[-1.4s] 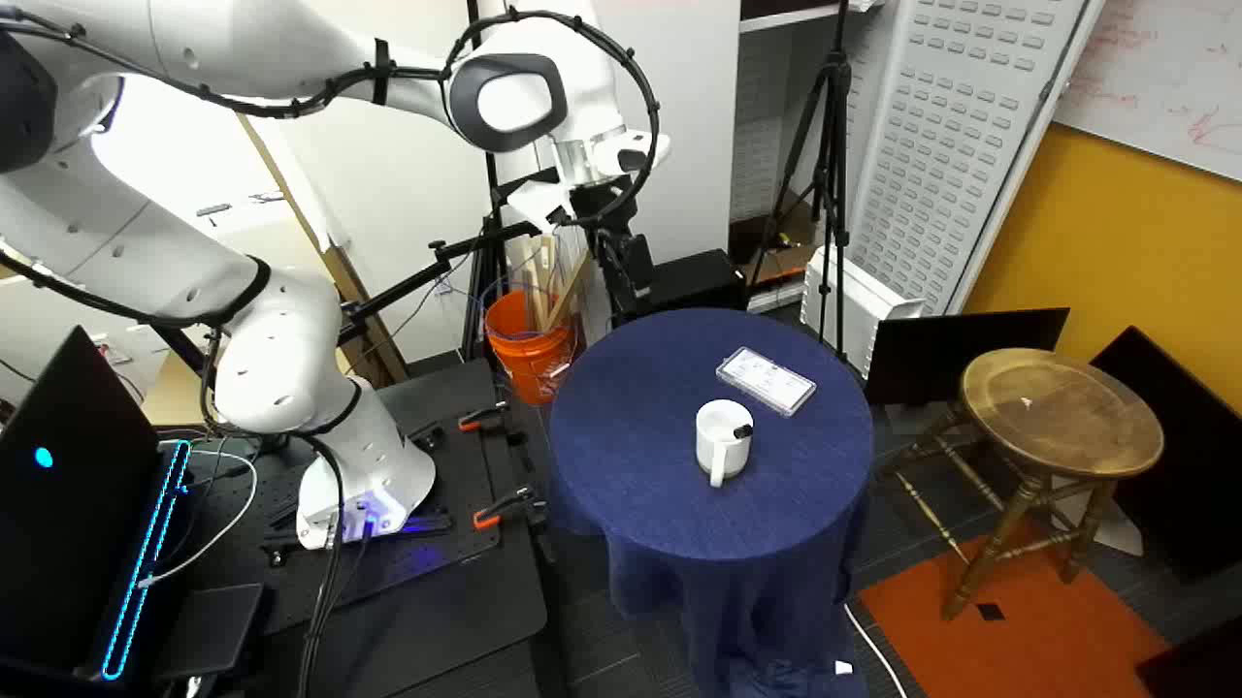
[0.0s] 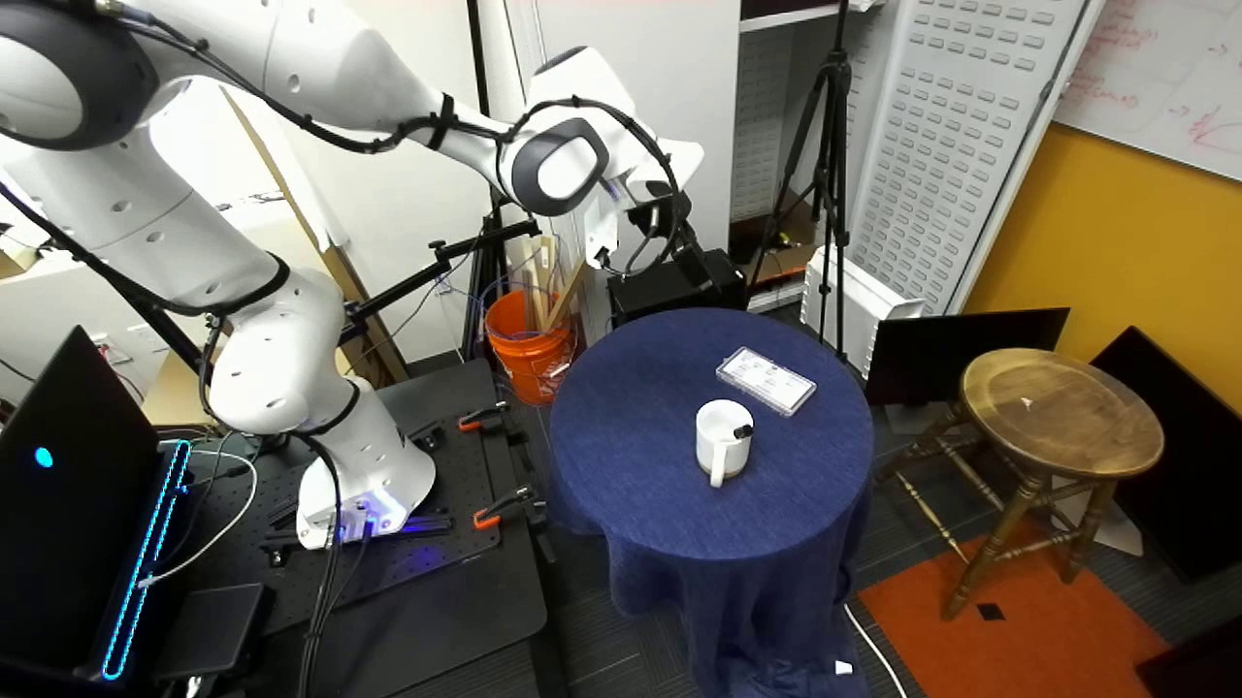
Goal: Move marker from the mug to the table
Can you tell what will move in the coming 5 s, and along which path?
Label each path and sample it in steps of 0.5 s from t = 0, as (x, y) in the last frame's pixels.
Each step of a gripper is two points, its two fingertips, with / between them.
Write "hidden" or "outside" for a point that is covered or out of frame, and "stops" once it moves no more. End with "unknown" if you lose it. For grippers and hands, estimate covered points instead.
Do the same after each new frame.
gripper: (715, 291)/(701, 261) (725, 318)/(725, 283) (724, 317)/(727, 281) (717, 321)/(736, 281) (706, 347)/(734, 307) (726, 379)/(754, 339) (748, 401)/(776, 362) (740, 415)/(774, 379) (724, 428)/(765, 397) (719, 446)/(762, 420) (734, 445)/(751, 436)

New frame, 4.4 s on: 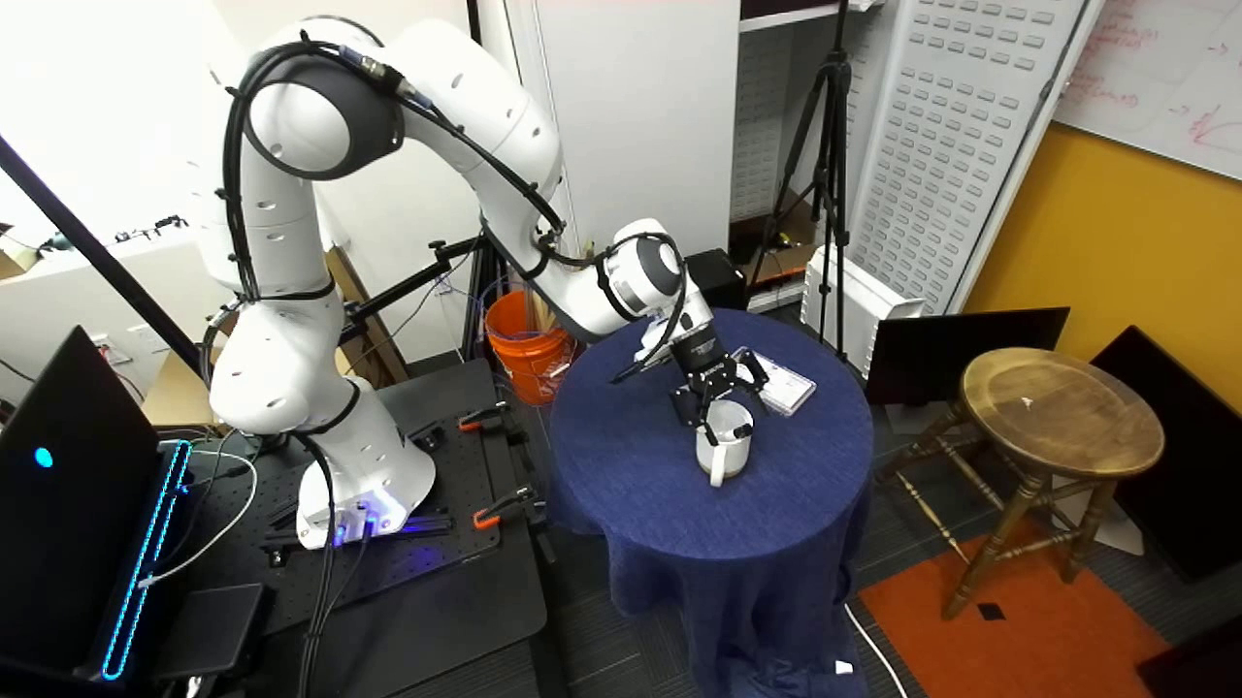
marker with black cap: (732, 440) (730, 442) (730, 439) (724, 421) (727, 385) (732, 347) (727, 314) (706, 292) (680, 296) (652, 336) (642, 353)
gripper: (717, 443)/(762, 416) (731, 447)/(754, 434) (737, 441)/(748, 435) (735, 421)/(746, 414) (736, 374)/(747, 367) (750, 333)/(758, 325) (750, 302)/(754, 292) (732, 272)/(731, 263) (708, 277)/(705, 269) (677, 314)/(672, 307) (661, 331)/(643, 309)

